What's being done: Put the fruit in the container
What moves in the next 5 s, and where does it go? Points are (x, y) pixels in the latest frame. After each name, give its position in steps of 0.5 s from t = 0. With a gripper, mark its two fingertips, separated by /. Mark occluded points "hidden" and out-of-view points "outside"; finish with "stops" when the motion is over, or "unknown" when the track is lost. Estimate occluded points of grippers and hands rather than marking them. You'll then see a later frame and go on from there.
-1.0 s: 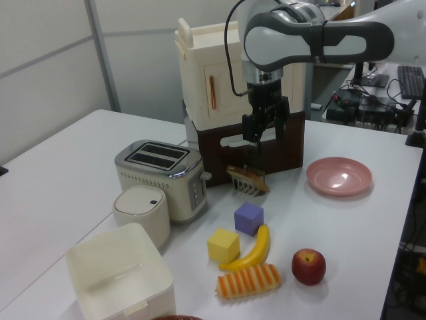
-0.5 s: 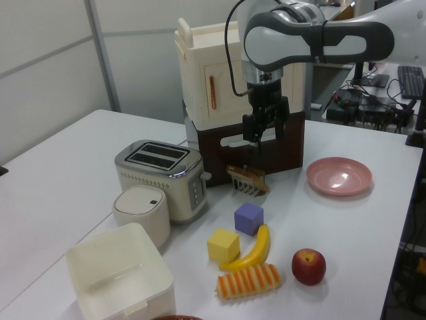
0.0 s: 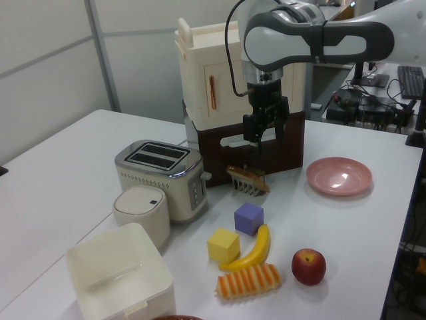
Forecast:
red apple: (309, 267) (309, 267) (309, 267) (309, 267) (309, 267) (309, 267) (309, 267) (308, 266) (274, 243) (196, 208) (154, 225)
gripper: (280, 140)/(259, 154) (279, 140)/(259, 155) (279, 142)/(258, 156) (278, 144)/(258, 159) (279, 185)/(264, 205) (297, 227)/(290, 252) (306, 241)/(304, 267) (309, 256)/(309, 280) (285, 235)/(280, 256) (205, 195)/(183, 209) (162, 226)/(133, 236)

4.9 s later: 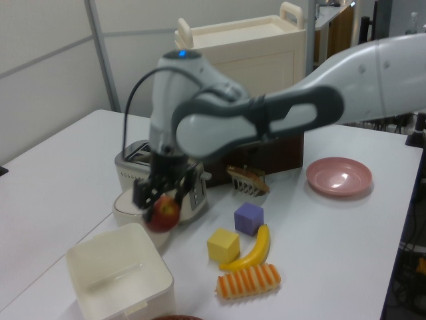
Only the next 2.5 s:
red apple: (162, 214) (134, 253) (132, 279) (145, 282) stops
cream plastic container: (120, 276) (120, 276) (127, 275) stops
gripper: (174, 211)/(145, 222) (149, 248)/(118, 258) (147, 265)/(114, 277) (144, 237)/(107, 248) (210, 187)/(177, 203) (267, 134)/(245, 149)

